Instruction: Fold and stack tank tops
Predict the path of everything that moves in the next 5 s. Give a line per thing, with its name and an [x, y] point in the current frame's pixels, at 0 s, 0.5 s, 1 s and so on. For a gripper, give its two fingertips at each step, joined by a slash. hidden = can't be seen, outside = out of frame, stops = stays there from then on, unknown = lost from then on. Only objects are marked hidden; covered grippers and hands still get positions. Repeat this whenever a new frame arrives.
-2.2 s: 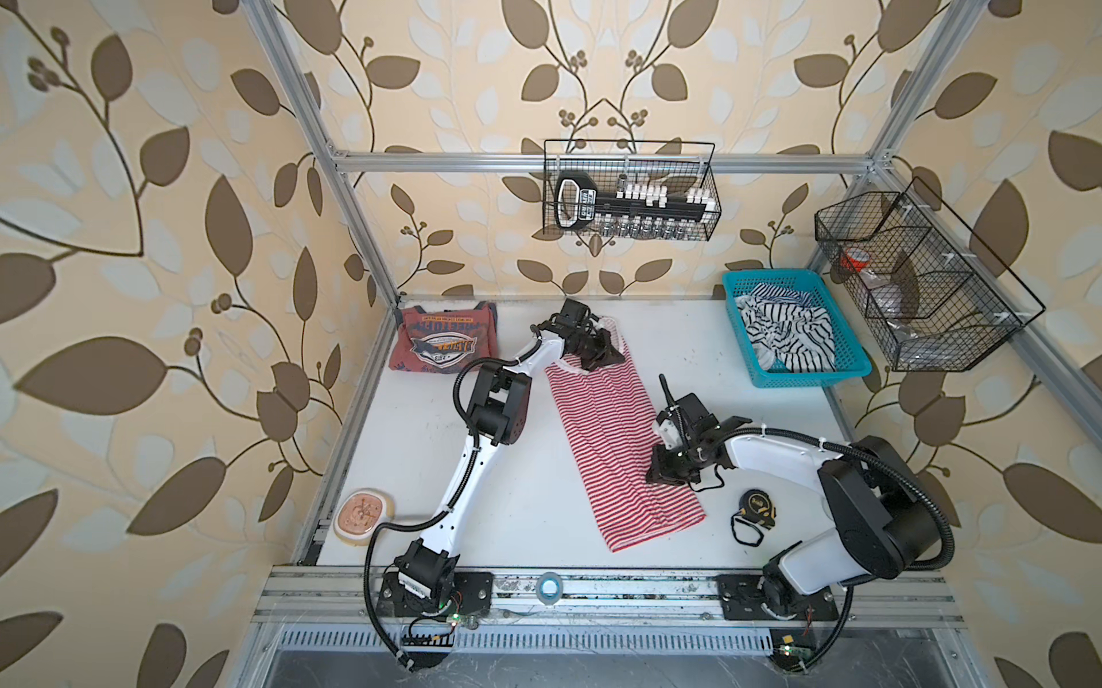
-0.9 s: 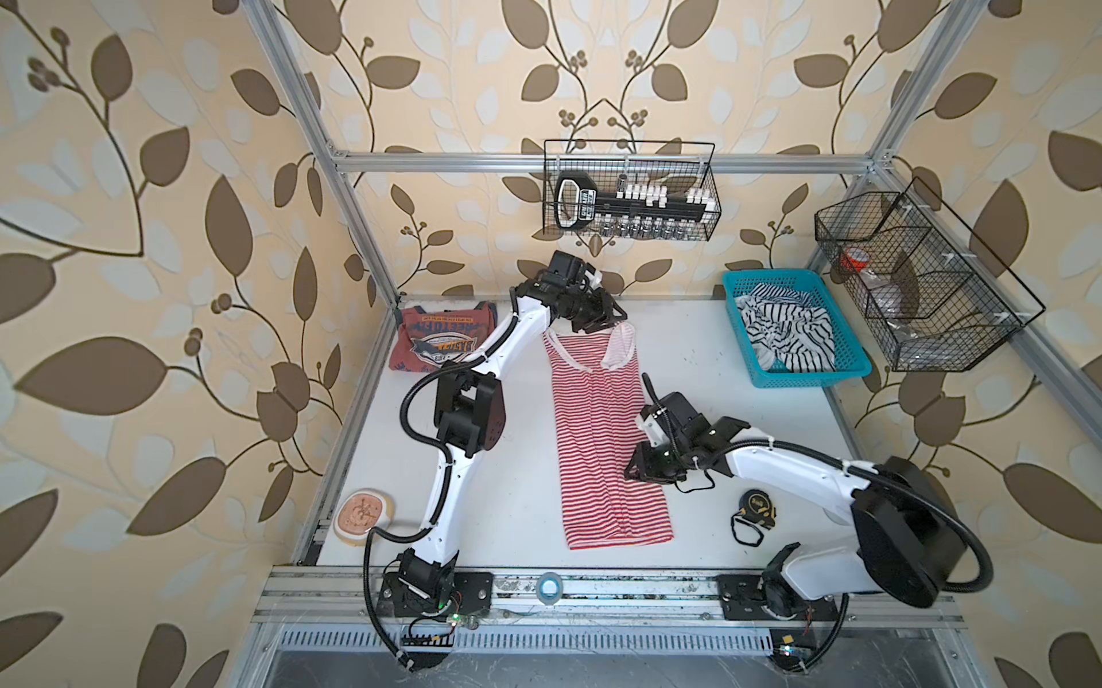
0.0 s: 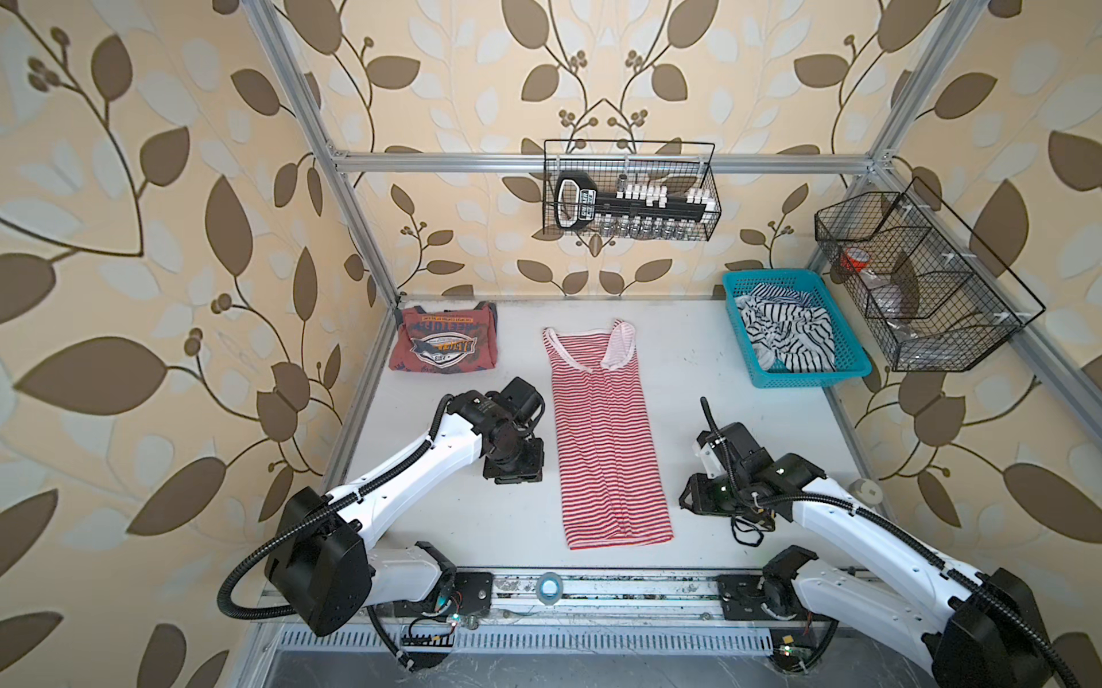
red and white striped tank top: [606, 440] [606, 440] [606, 440] [606, 440] [606, 439] [604, 432] [602, 415] [600, 399] [599, 391] stops
robot's left gripper: [523, 479]/[541, 478] [545, 518]/[564, 517] [558, 533]/[579, 531] [567, 537]/[582, 535] [572, 537]/[573, 537] [570, 509]/[571, 509] [565, 454]/[566, 453] [564, 421]/[565, 421] [561, 400]/[562, 400] [561, 394]/[562, 393] [555, 396]/[564, 390]
robot's right gripper: [681, 503]/[696, 504] [674, 521]/[689, 522] [665, 526]/[681, 528] [660, 528]/[673, 529] [666, 535]/[666, 535] [659, 507]/[660, 507] [654, 461]/[654, 461] [641, 417]/[642, 417] [639, 392]/[639, 393] [635, 388]/[635, 388] [632, 385]/[636, 387]

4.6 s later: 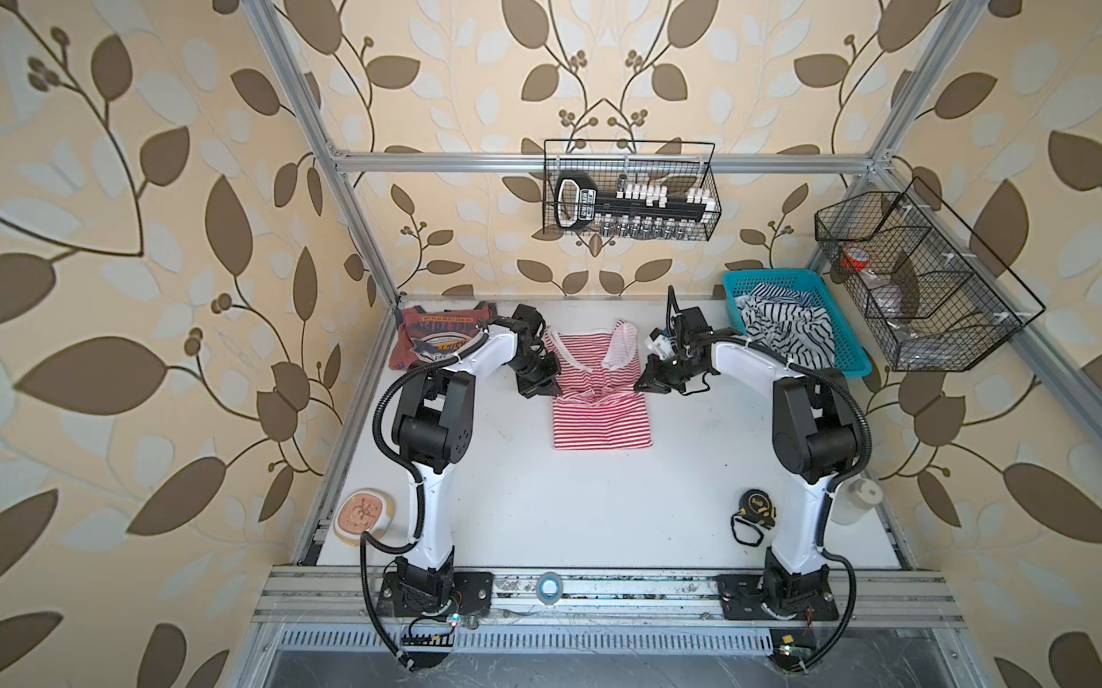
red and white striped tank top: [598, 389] [598, 389] [598, 389] [598, 389] [598, 389] [598, 389] [598, 389] [600, 399] [604, 419] [608, 441] [611, 432]
robot's left gripper: [560, 393]/[561, 393] [552, 395]/[566, 387] [537, 366]/[555, 354] [524, 422]/[545, 413] [540, 440]/[561, 431] [545, 442]/[565, 432] [553, 445]/[568, 437] [561, 448]/[562, 447] [559, 476]/[560, 476] [554, 483]/[555, 483] [567, 435]/[568, 434]
robot's right gripper: [636, 388]/[636, 388] [630, 383]/[637, 387] [643, 361]/[652, 366] [644, 429]/[655, 432] [644, 438]/[656, 442] [640, 437]/[651, 441] [639, 440]/[646, 443] [644, 447]/[644, 447] [650, 470]/[650, 470] [660, 488]/[660, 488] [664, 453]/[664, 453]

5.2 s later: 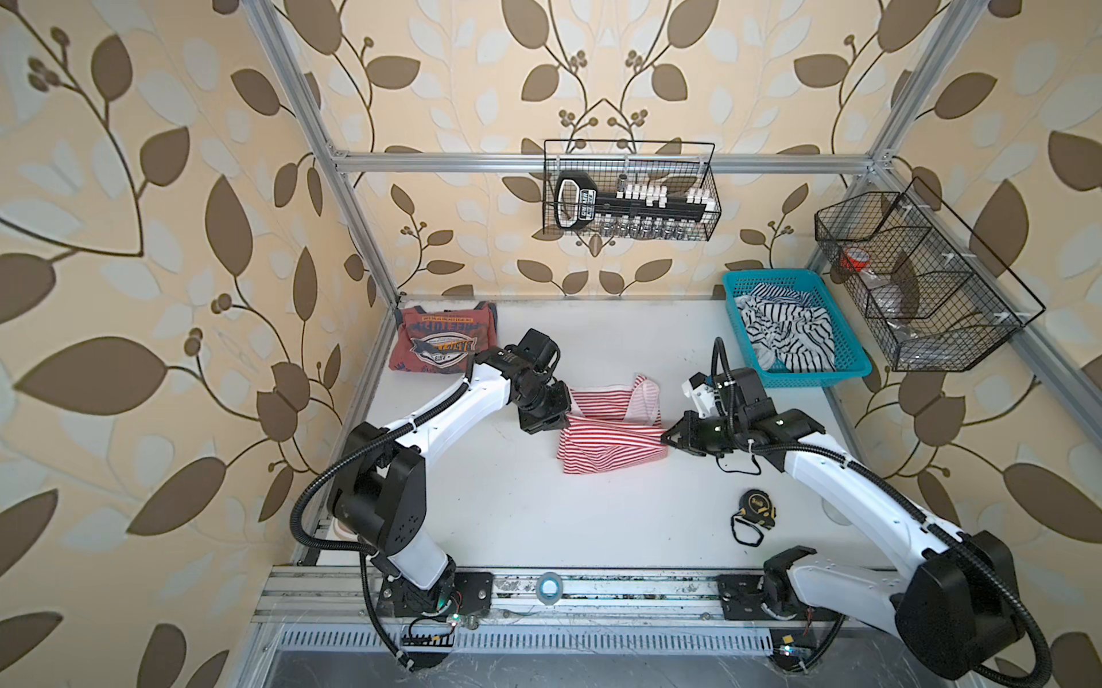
red and white striped tank top: [611, 428] [610, 411] [608, 405] [607, 400] [606, 394] [607, 390] stops
robot's left gripper: [566, 424]/[567, 424] [566, 394]/[567, 393] [568, 375]/[569, 375] [560, 356]/[569, 347] [570, 362]/[570, 362] [586, 388]/[587, 388] [575, 376]/[575, 376] [552, 366]/[568, 354] [545, 382]/[565, 371] [563, 387]/[582, 376] [570, 390]/[589, 380]
robot's right gripper: [663, 439]/[663, 439] [654, 404]/[655, 404] [647, 384]/[647, 384] [650, 366]/[656, 373] [629, 373]/[630, 373] [622, 396]/[622, 396] [631, 381]/[631, 381] [629, 379]/[630, 381] [627, 363]/[630, 367] [649, 380]/[654, 385] [653, 392]/[660, 398]

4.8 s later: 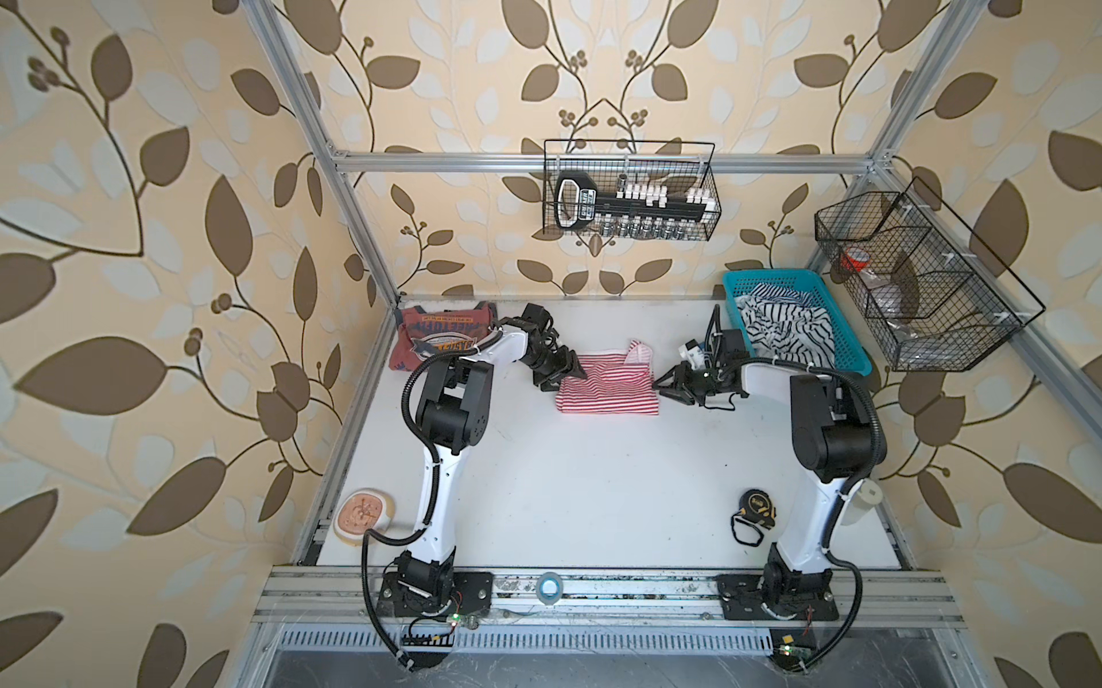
red and white striped tank top: [608, 382] [610, 382] [604, 377] [587, 366] [559, 347] [532, 330] [495, 315] [464, 316] [451, 337] [451, 339] [450, 325]
robot's left gripper: [569, 389]/[588, 379] [575, 390]/[592, 381] [585, 392]/[586, 391] [564, 375]/[566, 375] [532, 339]/[533, 339] [512, 313]/[514, 313] [473, 289]/[474, 289] [461, 314]/[463, 314] [427, 334]/[428, 334] [433, 348]/[435, 348] [431, 318]/[432, 318]
robot's right gripper: [653, 386]/[660, 392] [649, 389]/[656, 395] [645, 388]/[652, 394] [660, 382]/[668, 389] [662, 396]/[671, 404] [663, 396]/[671, 404] [657, 402]/[666, 410] [653, 405]/[661, 412] [648, 407]/[657, 414] stops

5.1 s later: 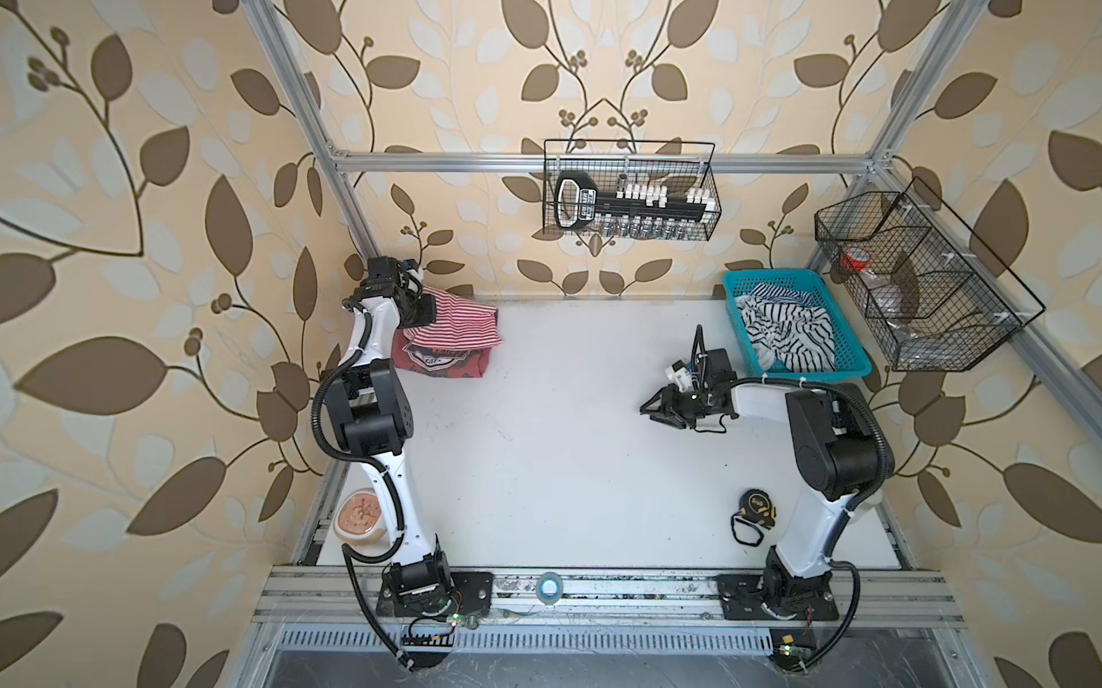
red and white striped tank top: [449, 322] [451, 331] [450, 332] [449, 332] [449, 332] [449, 332] [452, 335] [475, 343] [501, 351] [503, 354] [506, 358]
folded red printed tank top: [444, 344] [444, 344] [444, 344] [444, 344] [444, 344] [444, 344] [447, 345] [468, 354] [491, 365] [493, 367] [495, 372]
robot's left gripper: [431, 314]/[432, 314] [426, 342]/[442, 340] [400, 317]/[429, 311] [424, 316]/[431, 312] [426, 332]/[430, 330] [417, 324]/[421, 321] [424, 332]/[425, 331] [457, 343]/[458, 342] [472, 348]/[473, 347] stops
robot's right gripper: [641, 410]/[650, 417] [640, 411]/[649, 418] [637, 412]/[646, 418] [636, 408]/[644, 415] [634, 411]/[643, 417] [628, 408]/[637, 414] [591, 375]/[599, 380] [565, 337]/[571, 343] [541, 353]/[548, 360] [543, 355]/[549, 361] [545, 366]/[545, 367]

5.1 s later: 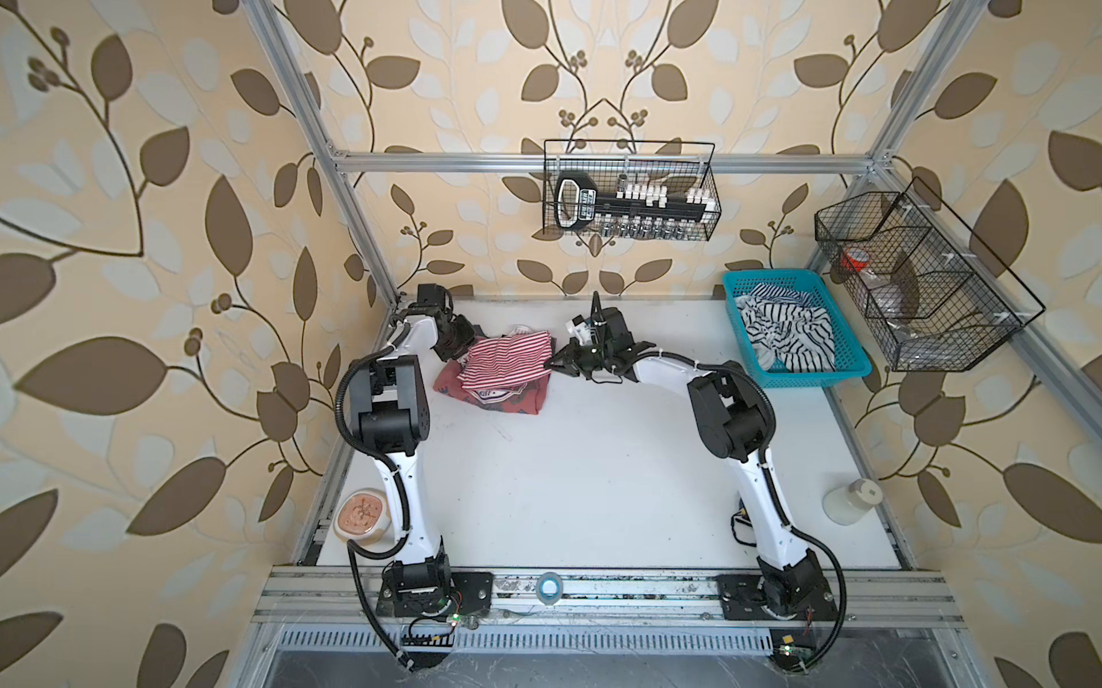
red and white striped tank top: [506, 359] [503, 370] [511, 380] [511, 381] [512, 382] [509, 377] [503, 375] [497, 378] [496, 377] [501, 375] [494, 366]
robot's left gripper: [469, 348]/[478, 340] [464, 336]/[473, 328] [482, 346]/[491, 339] [476, 368]/[494, 359] [484, 373]/[491, 369] [482, 360]/[483, 360] [467, 348]/[468, 348] [453, 370]/[471, 363] [444, 340]/[467, 329] [490, 380]/[511, 373] [480, 379]/[500, 371]
robot's right gripper: [545, 364]/[545, 364] [521, 381]/[521, 381] [536, 399]/[543, 406] [548, 380]/[557, 387] [544, 376]/[550, 382] [546, 378]/[547, 378] [537, 365]/[537, 366] [540, 376]/[545, 380] [571, 368]/[579, 373] [591, 380]/[599, 385] [605, 382]/[613, 387]

